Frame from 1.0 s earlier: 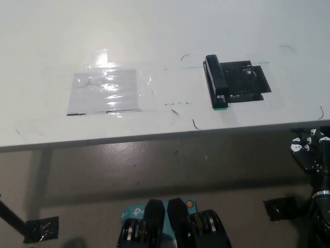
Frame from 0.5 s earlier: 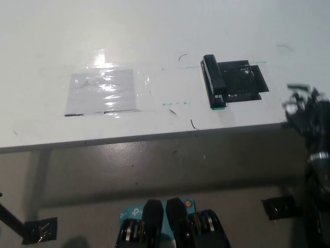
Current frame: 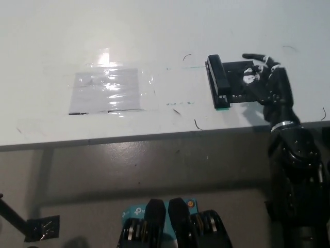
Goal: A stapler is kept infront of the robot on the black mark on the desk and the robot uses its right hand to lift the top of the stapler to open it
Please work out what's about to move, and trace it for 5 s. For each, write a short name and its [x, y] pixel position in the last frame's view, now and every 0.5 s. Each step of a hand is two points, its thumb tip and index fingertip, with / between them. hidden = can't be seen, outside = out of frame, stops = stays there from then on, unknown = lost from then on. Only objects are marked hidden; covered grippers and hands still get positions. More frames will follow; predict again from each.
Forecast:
black stapler: [219, 82] [217, 82] [217, 82] [216, 82] [213, 81] [211, 70] [210, 67] [213, 63] [214, 66] [217, 79] [217, 82]
right robot hand: [249, 70]/[243, 55] [241, 90]/[249, 74] [232, 97]/[248, 92] [223, 97]/[237, 92] [217, 89]/[230, 86] [208, 43]/[218, 36] [205, 32]/[214, 25] [210, 19]/[218, 12] [215, 27]/[224, 19] [228, 70]/[240, 59] [251, 107]/[264, 97]

